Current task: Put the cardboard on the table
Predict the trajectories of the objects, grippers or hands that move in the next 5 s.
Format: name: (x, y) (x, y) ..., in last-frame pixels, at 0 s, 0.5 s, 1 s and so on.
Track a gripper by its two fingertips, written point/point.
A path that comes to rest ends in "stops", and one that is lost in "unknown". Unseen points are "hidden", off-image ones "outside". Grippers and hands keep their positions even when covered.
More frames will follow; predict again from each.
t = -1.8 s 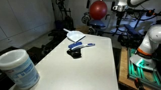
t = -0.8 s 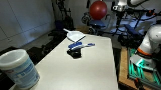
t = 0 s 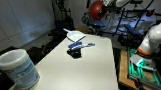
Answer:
brown cardboard: (82, 33) (82, 33) (82, 33) (82, 33) (82, 33) (82, 33) (82, 33) (82, 33) (82, 33) (82, 32) (81, 30)
gripper: (103, 16)/(99, 19) (99, 17)/(95, 20) (98, 17)/(92, 19) (93, 19)/(87, 21) (89, 20)/(84, 21) (87, 21)/(81, 22) (85, 22)/(80, 22) (84, 23)/(79, 22) (82, 23)/(80, 23) (81, 22)/(81, 22) (81, 19)/(80, 19)

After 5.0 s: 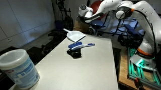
brown cardboard: (81, 30) (82, 26) (89, 23) (94, 22) (94, 22) (96, 23) (100, 26) (102, 29) (101, 29) (100, 29) (96, 30)
gripper: (81, 19)/(80, 19) (82, 15)/(82, 15) (88, 10)/(87, 10) (92, 7)/(92, 7) (94, 7)/(94, 7) (94, 7)/(94, 7) (98, 11)/(98, 12) (98, 18)/(98, 18) (95, 21)/(94, 21) (93, 22)/(93, 22) (87, 17)/(87, 17)

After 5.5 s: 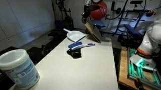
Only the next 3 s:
brown cardboard: (93, 31) (95, 33) (97, 35) (97, 36) (97, 37) (97, 39) (97, 39)
gripper: (85, 20)/(85, 20) (86, 24)/(86, 24) (86, 27)/(86, 27) (86, 28)/(85, 28) (86, 28)/(83, 28) (88, 22)/(82, 22) (96, 14)/(92, 15)

